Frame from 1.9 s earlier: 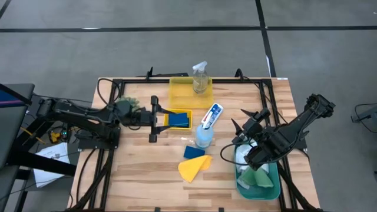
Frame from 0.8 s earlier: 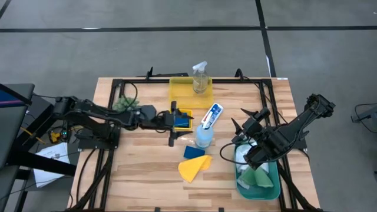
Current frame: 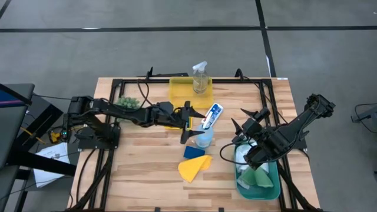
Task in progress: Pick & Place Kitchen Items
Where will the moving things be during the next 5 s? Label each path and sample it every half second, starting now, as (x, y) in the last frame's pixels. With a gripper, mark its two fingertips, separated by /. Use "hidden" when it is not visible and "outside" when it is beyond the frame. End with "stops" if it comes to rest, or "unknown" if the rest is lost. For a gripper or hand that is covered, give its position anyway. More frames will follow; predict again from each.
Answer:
light blue spray bottle: (205, 132) (205, 132) (205, 132) (205, 132) (205, 132) (206, 131) (205, 123) (197, 105) (188, 87) (181, 76) (181, 74)
robot's left gripper: (205, 118)/(204, 132) (207, 118)/(206, 132) (212, 119)/(211, 133) (211, 119)/(210, 133) (210, 121)/(210, 129) (210, 121)/(210, 127) (210, 118)/(210, 123) (199, 98)/(200, 104) (189, 77)/(192, 82) (181, 64)/(184, 68) (182, 61)/(185, 64)

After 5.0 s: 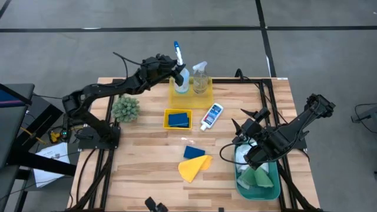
robot's left gripper: (182, 61)/(185, 64) (182, 60)/(186, 64) (182, 61)/(186, 64) (182, 62)/(186, 65) (180, 62)/(185, 67) (179, 63)/(186, 69) (174, 65)/(182, 72) (169, 70)/(176, 78) (164, 89)/(167, 99) (159, 98)/(159, 112) (161, 114)/(159, 128)

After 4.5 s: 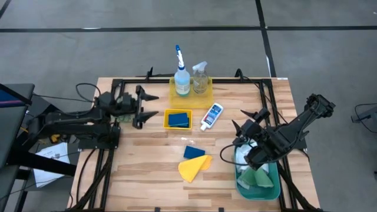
robot's left gripper: (159, 98)/(159, 112) (161, 114)/(159, 128) (161, 114)/(159, 129) (160, 108)/(160, 123) (166, 110)/(167, 124) stops
robot's right gripper: (232, 120)/(240, 111) (231, 121)/(238, 112) (230, 122)/(237, 112) (228, 120)/(236, 111) (225, 126)/(232, 116) (214, 145)/(217, 134) (209, 154)/(209, 143) (207, 149)/(207, 138) (207, 147)/(207, 136) (206, 143)/(206, 132) (205, 140)/(204, 130)

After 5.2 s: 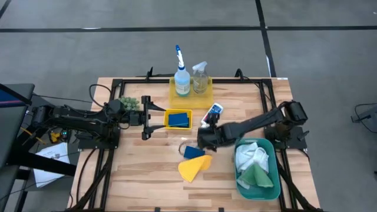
white bottle with blue label: (212, 116) (212, 116) (212, 116) (212, 116) (212, 116) (212, 116) (212, 116) (212, 116) (212, 117) (211, 123) (212, 126)
robot's right gripper: (205, 130)/(206, 121) (212, 114)/(216, 106) (210, 115)/(214, 107) (208, 117)/(212, 109) (208, 119)/(212, 111) (209, 120)/(213, 112) (208, 126)/(211, 118) (207, 120)/(211, 113) (208, 120)/(212, 112) (207, 128)/(211, 120) (205, 136)/(205, 127)

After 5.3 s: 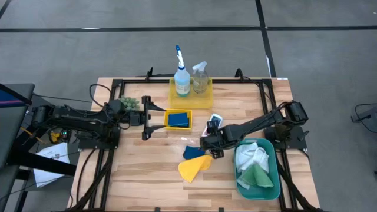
robot's right gripper: (210, 143)/(208, 133) (209, 146)/(204, 138) (208, 147)/(201, 141) (208, 146)/(201, 141) (208, 146)/(201, 140) (207, 148)/(201, 142) (208, 145)/(202, 139) (208, 148)/(202, 142) (208, 147)/(203, 142) (208, 148)/(204, 146) (205, 150)/(202, 147)

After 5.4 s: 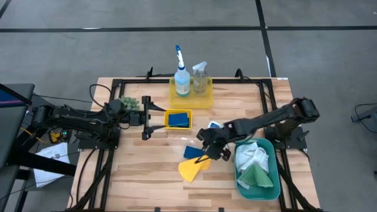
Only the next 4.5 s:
white bottle with blue label: (212, 132) (210, 141) (209, 130) (210, 131) (212, 131) stops
robot's right gripper: (205, 152)/(202, 150) (205, 151)/(202, 147) (202, 138)/(200, 134) (207, 126)/(204, 122) (214, 127)/(212, 123) (213, 132)/(211, 128) (211, 131)/(210, 127) (212, 132)/(210, 126) (213, 127)/(210, 121) (222, 117)/(217, 110)

